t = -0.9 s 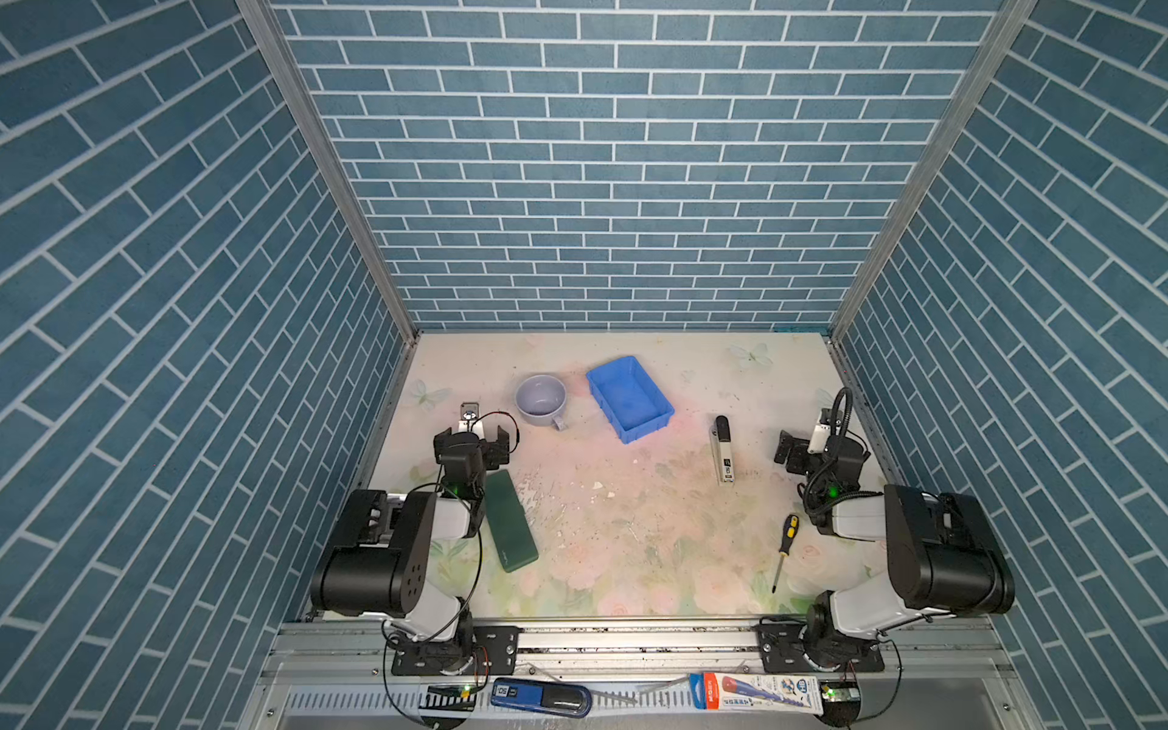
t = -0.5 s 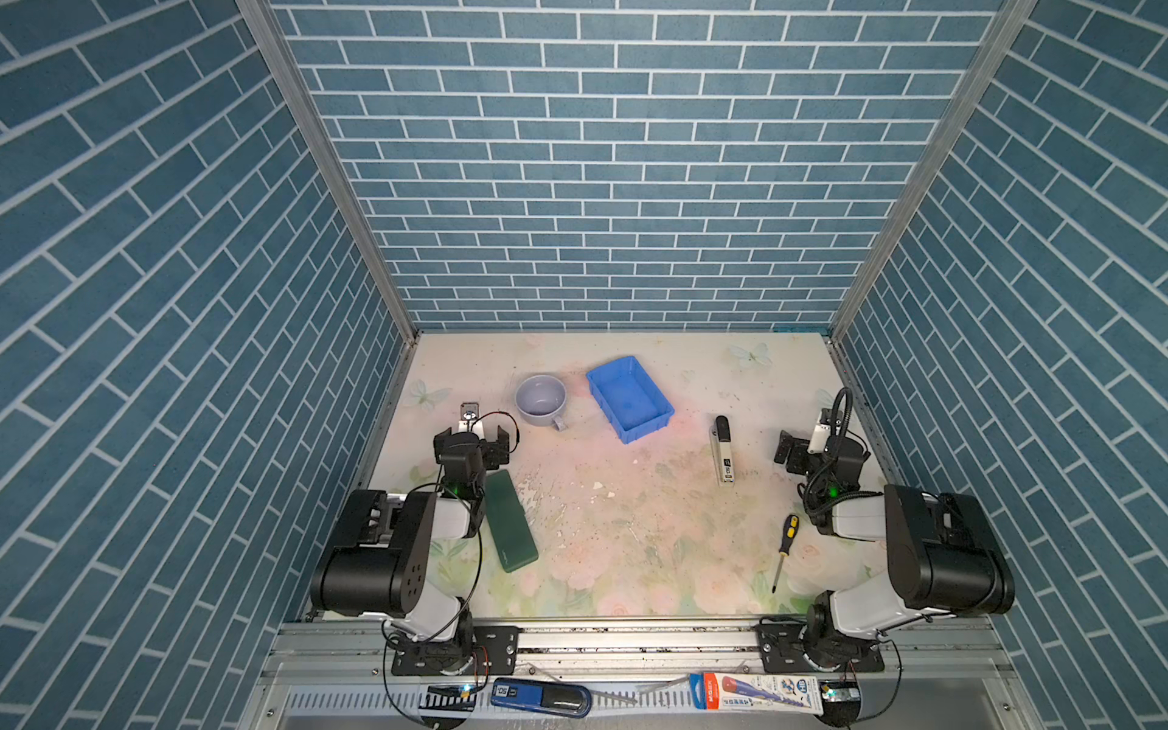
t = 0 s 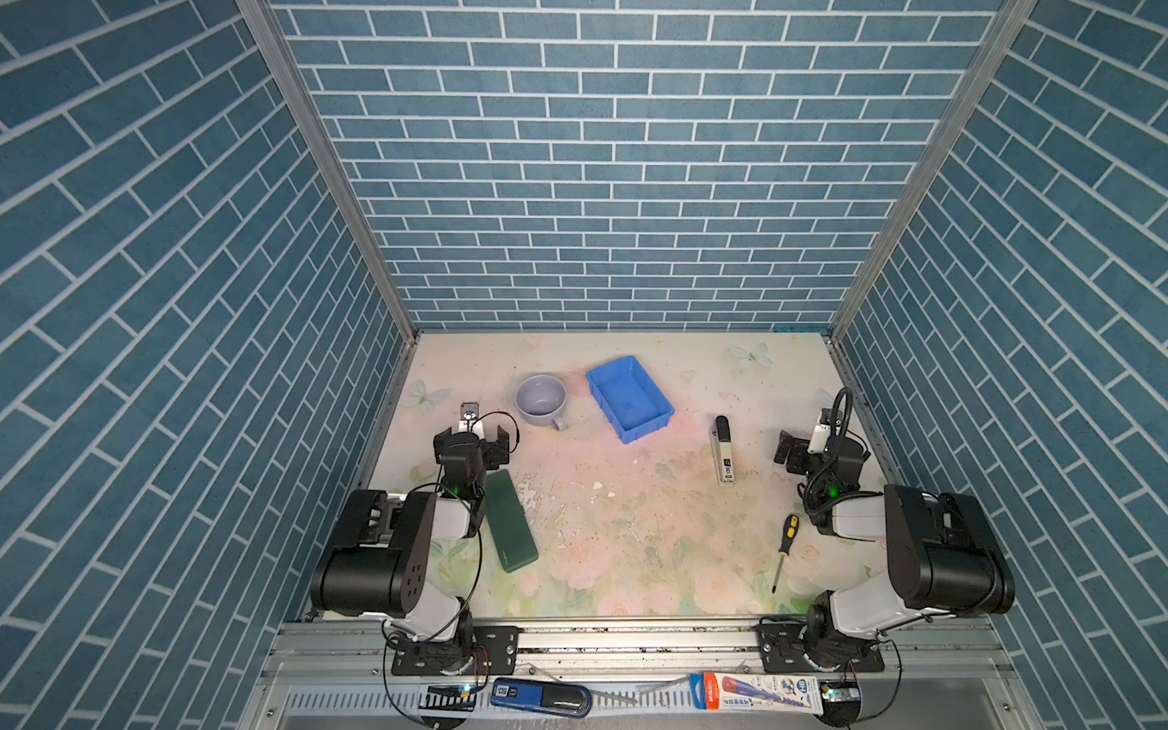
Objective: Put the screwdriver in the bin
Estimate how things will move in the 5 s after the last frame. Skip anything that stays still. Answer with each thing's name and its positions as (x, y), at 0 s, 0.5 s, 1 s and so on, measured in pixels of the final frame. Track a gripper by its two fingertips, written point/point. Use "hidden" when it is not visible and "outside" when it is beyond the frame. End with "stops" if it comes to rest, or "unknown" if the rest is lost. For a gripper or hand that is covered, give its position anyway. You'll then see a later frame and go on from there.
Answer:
black and yellow screwdriver: (785, 549) (785, 549) (785, 549) (785, 549) (785, 549) (785, 550) (783, 549) (780, 544) (772, 506) (742, 453) (701, 413)
left gripper: (447, 431)/(502, 429) (451, 414)/(509, 418) (523, 407)/(574, 432) (599, 436)/(633, 481) (637, 454)/(665, 509) (642, 458)/(671, 514) (642, 458)/(672, 513) (641, 457)/(671, 512) (627, 450)/(659, 502) (606, 445)/(639, 494) (574, 442)/(617, 487)
right gripper: (781, 433)/(836, 436) (787, 423)/(847, 427) (776, 419)/(835, 423) (778, 457)/(830, 458) (776, 493)/(820, 504) (775, 513)/(807, 527) (777, 517)/(800, 526) (779, 515)/(798, 520) (771, 479)/(788, 484) (740, 427)/(755, 430) (696, 386)/(709, 388)

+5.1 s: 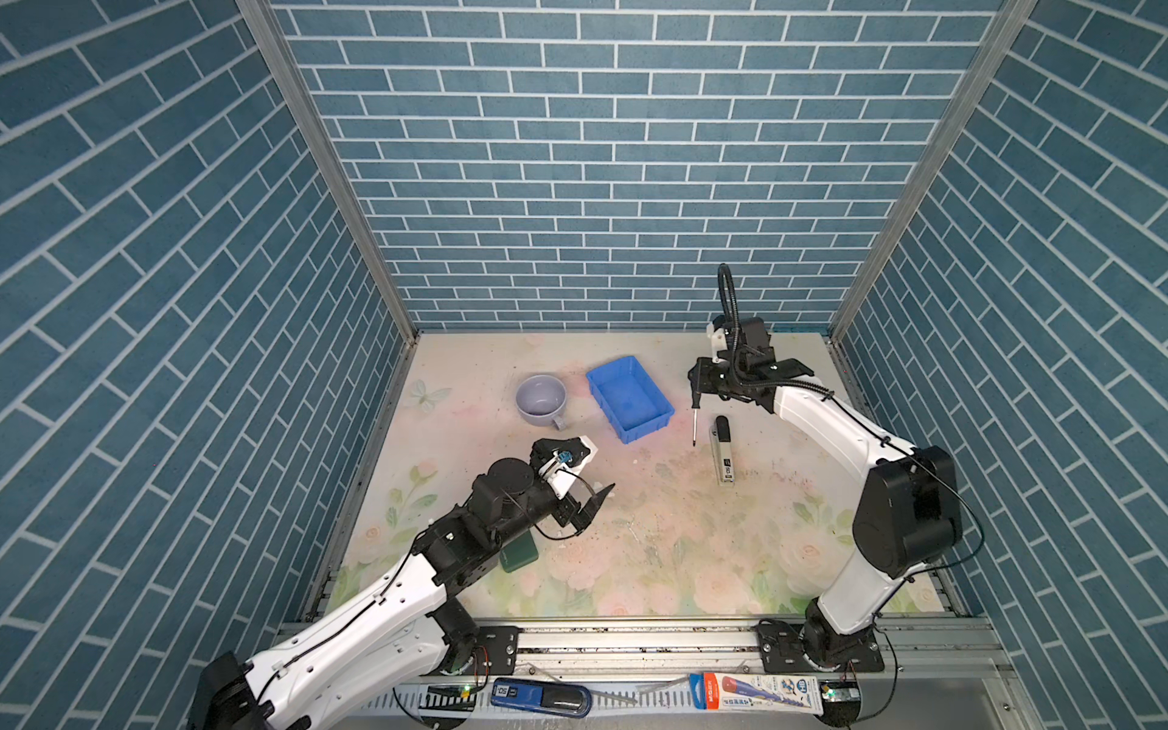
black and yellow screwdriver: (695, 409) (669, 385) (653, 378) (636, 394) (632, 398) stops
left gripper: (569, 442)/(613, 485) (550, 437)/(598, 471) (546, 436)/(595, 467) (546, 436)/(597, 467) (547, 436)/(597, 467) (549, 436)/(598, 469) (554, 430)/(605, 460) (484, 416)/(538, 423) (456, 428)/(510, 428) stops
right gripper: (690, 381)/(703, 383) (662, 360)/(674, 361) (639, 358)/(651, 357) (616, 382)/(629, 377) (610, 387)/(623, 381) (605, 390)/(621, 377) (634, 381)/(625, 359) (719, 405)/(719, 375) (760, 427)/(789, 415) (776, 437)/(827, 438) (776, 434)/(829, 436)

